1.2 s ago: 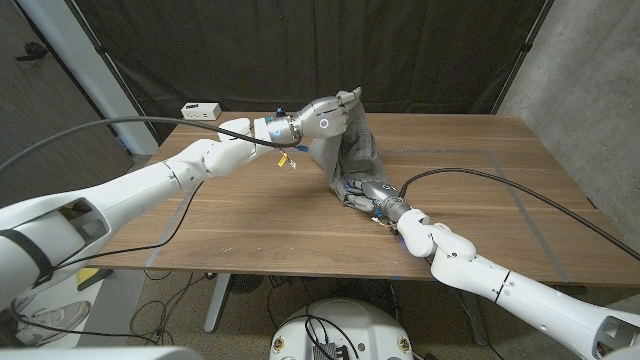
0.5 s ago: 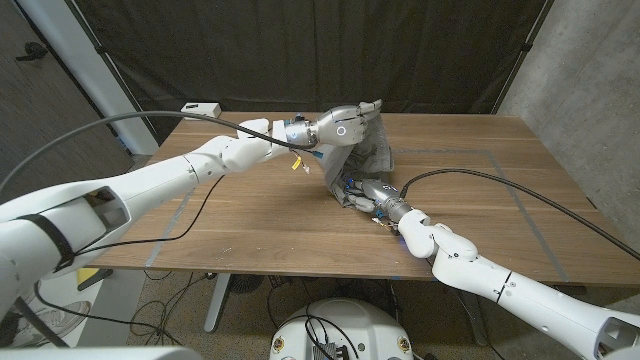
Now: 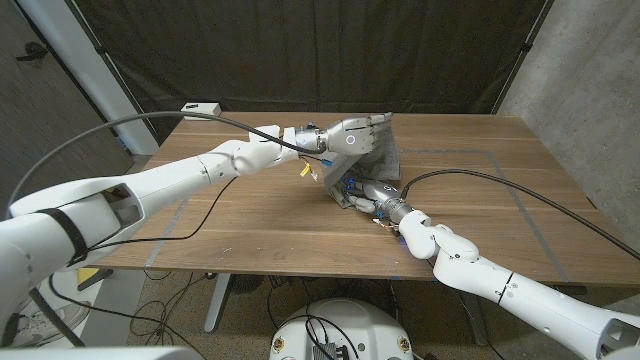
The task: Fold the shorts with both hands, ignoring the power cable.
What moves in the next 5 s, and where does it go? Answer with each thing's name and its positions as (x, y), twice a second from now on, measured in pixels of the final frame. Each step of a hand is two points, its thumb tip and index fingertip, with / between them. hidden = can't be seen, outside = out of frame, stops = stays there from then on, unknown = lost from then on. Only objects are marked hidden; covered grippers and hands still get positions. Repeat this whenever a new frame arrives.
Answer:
grey shorts: (363, 165) (363, 172) (361, 178) (360, 183) stops
left robot hand: (375, 144)/(378, 138) (379, 153)/(385, 148) (382, 161)/(394, 151) (380, 164)/(396, 144) (379, 161)/(390, 136) (369, 158)/(381, 134) (354, 148)/(365, 124) (339, 137)/(347, 111) (321, 127)/(324, 99) (302, 120)/(295, 93) (287, 115)/(273, 95)
right robot hand: (349, 198)/(343, 184) (349, 200)/(343, 185) (349, 201)/(343, 186) (349, 201)/(344, 186) (349, 200)/(346, 184) (357, 202)/(353, 186) (374, 193)/(373, 178) (392, 181)/(395, 168) (400, 167)/(405, 157) (397, 152)/(400, 144) (404, 143)/(408, 132)

